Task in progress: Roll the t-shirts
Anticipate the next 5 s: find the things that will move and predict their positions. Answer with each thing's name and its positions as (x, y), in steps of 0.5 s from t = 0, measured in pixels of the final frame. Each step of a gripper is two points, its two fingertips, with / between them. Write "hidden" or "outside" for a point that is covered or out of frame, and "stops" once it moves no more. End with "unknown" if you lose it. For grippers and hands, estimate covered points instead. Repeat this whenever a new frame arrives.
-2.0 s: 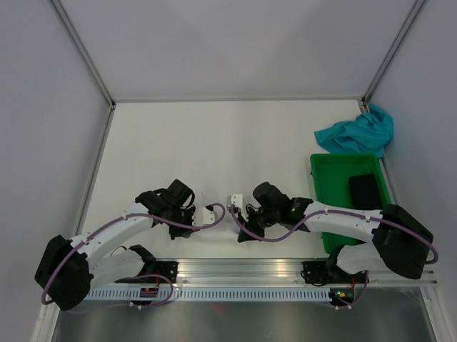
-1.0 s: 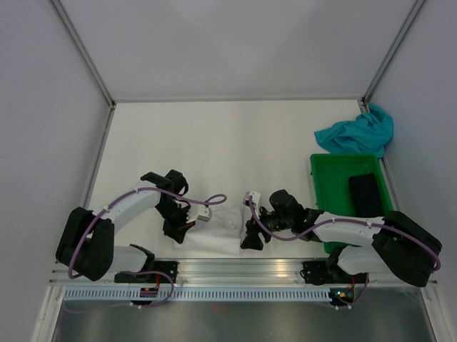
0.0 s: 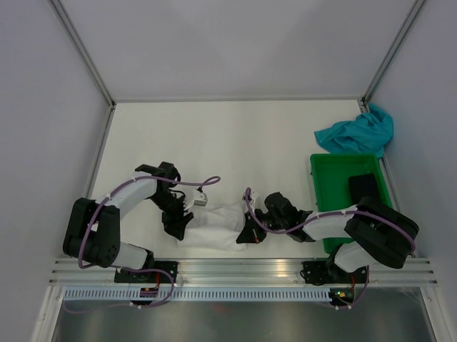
white t-shirt: (213, 227) (213, 226) (213, 222) (213, 221) (212, 221) (210, 220) (209, 223) (208, 230) (209, 236) stops
robot's left gripper: (182, 228)/(183, 239) (188, 227)/(188, 227) (188, 225)/(188, 225) (187, 224)/(188, 225) (186, 221)/(188, 223) (186, 204)/(190, 215) (185, 223)/(185, 242) (184, 227)/(184, 239) (182, 235)/(182, 235) (181, 239)/(181, 239) (181, 239)/(181, 239)
robot's right gripper: (238, 240)/(238, 240) (238, 238)/(238, 237) (240, 221)/(247, 213) (235, 251)/(235, 231) (236, 237)/(236, 232) (235, 236)/(235, 236) (234, 243)/(234, 242) (232, 243)/(232, 242) (234, 250)/(234, 247) (234, 249)/(238, 236) (231, 258)/(236, 244)

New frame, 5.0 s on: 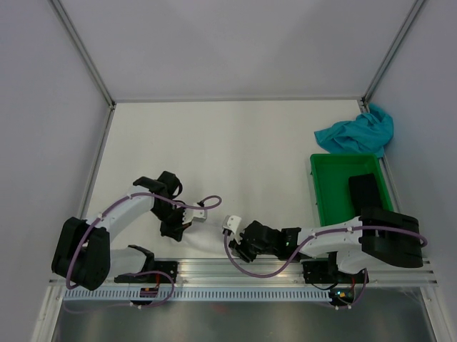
white t-shirt: (208, 239) (209, 239) (211, 240) (210, 242) (211, 242) (210, 238) (209, 237) (209, 237) (209, 236) (209, 233) (212, 229)
robot's left gripper: (181, 240)/(181, 240) (182, 239)/(182, 239) (185, 234)/(185, 241) (184, 237)/(184, 237) (187, 231)/(187, 231) (186, 231)/(186, 231) (186, 229)/(186, 229) (186, 229)/(186, 229) (186, 228)/(186, 228) (186, 227)/(186, 227) (183, 222)/(184, 224)
robot's right gripper: (232, 254)/(235, 246) (237, 250)/(237, 250) (239, 250)/(239, 250) (239, 255)/(239, 255) (241, 251)/(241, 251) (239, 232)/(246, 228) (218, 241)/(225, 219) (208, 252)/(211, 230) (207, 246)/(210, 223) (211, 243)/(212, 221) (213, 242)/(215, 221)

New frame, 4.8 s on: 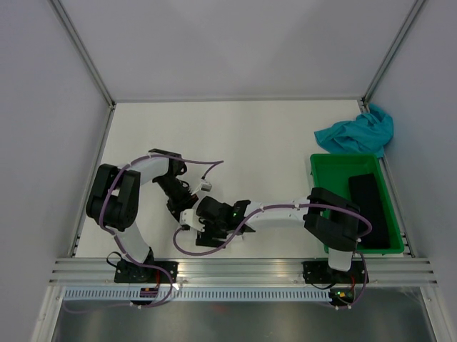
white t-shirt: (211, 229) (216, 228) (233, 218) (260, 209) (273, 196) (295, 189) (329, 179) (345, 179) (337, 187) (331, 194) (331, 194)
robot's left gripper: (185, 224)/(186, 227) (177, 215)/(179, 218) (174, 211)/(176, 214) (176, 206)/(179, 210) (178, 205)/(180, 208) (178, 205)/(180, 208) (180, 202)/(182, 205) (181, 200)/(183, 203) (182, 197)/(185, 200) stops
robot's right gripper: (213, 242)/(214, 221) (217, 237)/(222, 222) (232, 223)/(236, 217) (253, 214)/(259, 211) (269, 199)/(274, 197) (277, 189)/(282, 188) (331, 167)/(338, 167) (342, 180)/(349, 179) (327, 192)/(333, 191) (324, 184)/(340, 181) (322, 170)/(335, 171)

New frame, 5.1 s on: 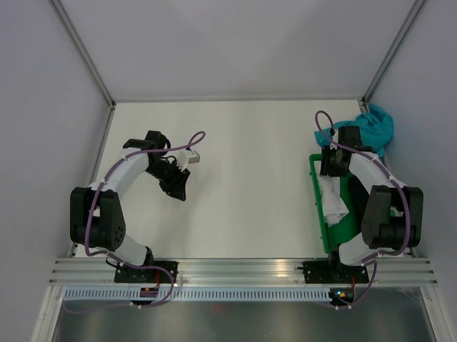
white t-shirt: (331, 194) (333, 204) (336, 215) (336, 216) (336, 216) (336, 216) (336, 215) (336, 215) (336, 215) (336, 215) (334, 208)
robot's left gripper: (183, 196)/(185, 199) (185, 194)/(187, 197) (183, 191)/(185, 195) (180, 190)/(182, 193) (179, 188)/(181, 192) stops
robot's right gripper: (321, 174)/(330, 175) (323, 185)/(327, 186) (323, 198)/(328, 199) (324, 196)/(332, 199) (333, 188)/(333, 188) (333, 189)/(333, 189) (332, 175)/(332, 175) (338, 176)/(338, 176) (334, 201)/(335, 201) (340, 216)/(340, 216) (338, 204)/(338, 204)

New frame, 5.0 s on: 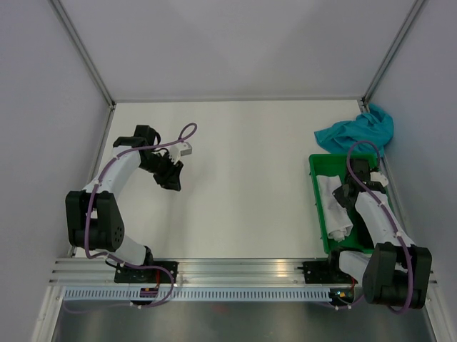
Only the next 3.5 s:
robot's left gripper: (178, 185)/(181, 189) (178, 185)/(181, 188) (178, 185)/(180, 189) (177, 185)/(180, 189) (167, 178)/(179, 193) (144, 193)/(164, 205) (140, 198)/(162, 210) (141, 199)/(162, 211)
robot's right gripper: (339, 201)/(339, 201) (335, 179)/(335, 179) (323, 188)/(323, 188) (330, 183)/(330, 183) (349, 152)/(373, 164) (357, 168)/(381, 183) (364, 174)/(387, 191) (365, 174)/(387, 193)

